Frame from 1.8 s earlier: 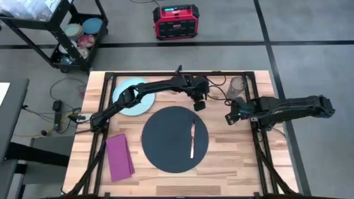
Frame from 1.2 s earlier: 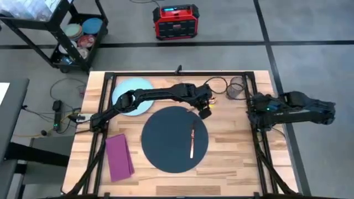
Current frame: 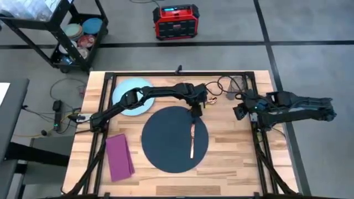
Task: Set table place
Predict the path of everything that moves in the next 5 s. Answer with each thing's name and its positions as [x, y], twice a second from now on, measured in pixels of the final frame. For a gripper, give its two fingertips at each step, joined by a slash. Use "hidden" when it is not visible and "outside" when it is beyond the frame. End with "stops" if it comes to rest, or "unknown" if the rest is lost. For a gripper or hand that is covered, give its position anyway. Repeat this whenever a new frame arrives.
copper spoon: [203, 104] [204, 105] [198, 96] [187, 92] [199, 113] [209, 125] [200, 134] [199, 137] stops
left gripper: [205, 108]/[203, 102] [205, 107]/[204, 103] [202, 98]/[201, 95] [194, 91]/[193, 88] [200, 113]/[198, 112] [210, 128]/[207, 128] [201, 139]/[198, 139] [200, 141]/[197, 140] stops
right gripper: [236, 107]/[237, 99] [235, 106]/[236, 97] [236, 108]/[239, 101] [248, 110]/[249, 104] [257, 118]/[257, 112] stops

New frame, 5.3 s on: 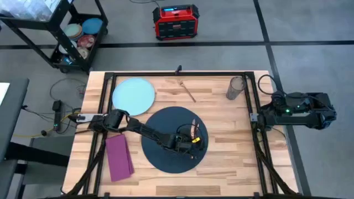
left gripper: [199, 143]/[196, 142] [200, 143]/[194, 141] [195, 129]/[191, 125] [190, 115]/[188, 109] [178, 107]/[176, 101] [167, 103]/[166, 97] [180, 96]/[177, 91] [181, 92]/[179, 87] [176, 94]/[176, 89] [174, 97]/[174, 91] [174, 96]/[174, 91]
right gripper: [257, 118]/[257, 112] [257, 118]/[257, 112] [247, 117]/[248, 110] [237, 115]/[238, 108] [225, 115]/[226, 108] [212, 111]/[213, 104] [209, 100]/[212, 94] [201, 96]/[202, 91] [192, 91]/[192, 87] [186, 89]/[186, 86] [184, 88]/[184, 84]

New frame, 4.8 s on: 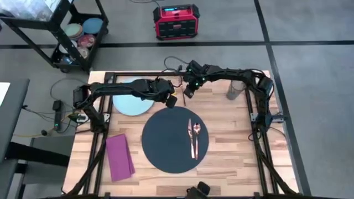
left gripper: [174, 96]/[174, 91] [174, 96]/[174, 91] [175, 97]/[176, 92] [177, 98]/[177, 93] [175, 91]/[170, 87] [184, 87]/[177, 83] [183, 81]/[173, 78] [179, 82]/[169, 80] [183, 86]/[172, 84] [183, 88]/[175, 87] [182, 89]/[177, 89]
right gripper: [184, 88]/[184, 85] [185, 87]/[185, 84] [184, 88]/[184, 85] [182, 88]/[182, 85] [201, 87]/[202, 83] [216, 95]/[218, 91] [221, 99]/[223, 95] stops

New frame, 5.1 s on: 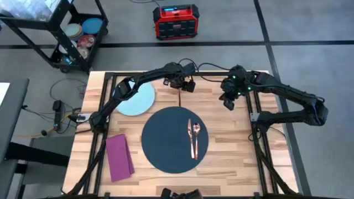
copper fork: [179, 92] [178, 92] [177, 92] [172, 90] [160, 89] [136, 117] [126, 137] [121, 154] stops
left gripper: [181, 90]/[178, 89] [180, 90]/[177, 89] [179, 90]/[176, 90] [174, 88]/[172, 87] [162, 84]/[160, 83] [137, 112]/[134, 112] [127, 133]/[124, 133] [121, 151]/[118, 151] [121, 152]/[117, 152] [121, 153]/[116, 152] [134, 142]/[129, 140]

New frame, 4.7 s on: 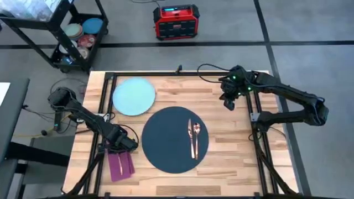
copper spoon: [196, 139] [196, 139] [196, 139] [196, 139] [197, 139] [201, 139] [206, 139] [210, 135] stops
copper knife: [191, 138] [191, 138] [191, 138] [191, 138] [191, 138] [195, 138] [201, 138] [206, 135] stops
dark round placemat: [175, 140] [175, 140] [175, 140] [175, 140] [175, 140] [179, 140] [185, 139] [189, 137] stops
light blue plate: [133, 96] [133, 96] [133, 96] [133, 96] [133, 96] [133, 96] [133, 96] [133, 96] [135, 97] [143, 98] [150, 99]
left gripper: [121, 153]/[115, 153] [143, 135]/[139, 132] [160, 124]/[157, 118] [154, 131]/[154, 126] [155, 138]/[156, 132] [158, 138]/[160, 133] [163, 136]/[164, 132] [164, 130]/[165, 125] [156, 110]/[156, 104] [148, 105]/[145, 100] [142, 101]/[136, 97]
right gripper: [219, 99]/[221, 95] [214, 102]/[216, 97] [210, 109]/[210, 103] [208, 128]/[209, 122] [206, 136]/[206, 131] [208, 137]/[208, 133] [212, 135]/[211, 131] [217, 130]/[216, 126] [216, 122]/[215, 118] stops

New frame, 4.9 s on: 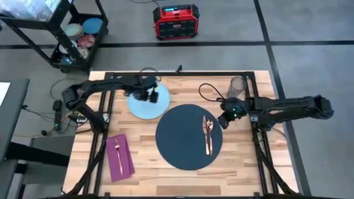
light blue plate: [149, 99] [155, 97] [160, 95] [166, 95] [172, 98] [178, 100] [183, 108] [188, 122] [192, 136] [193, 139] [192, 140]
left gripper: [142, 101]/[136, 97] [143, 101]/[139, 96] [145, 100]/[142, 96] [148, 100]/[146, 96] [153, 100]/[152, 96] [159, 100]/[158, 97] [164, 107]/[163, 103] [168, 122]/[167, 118] [171, 137]/[170, 134] [172, 140]/[171, 137] [172, 141]/[171, 136]
right gripper: [218, 121]/[217, 118] [218, 120]/[217, 117] [217, 120]/[216, 116] [217, 120]/[216, 116] [218, 120]/[217, 117] [219, 121]/[218, 117] [221, 121]/[220, 118] [224, 122]/[223, 119] [227, 123]/[226, 120] [224, 132]/[223, 128] [219, 140]/[218, 136]

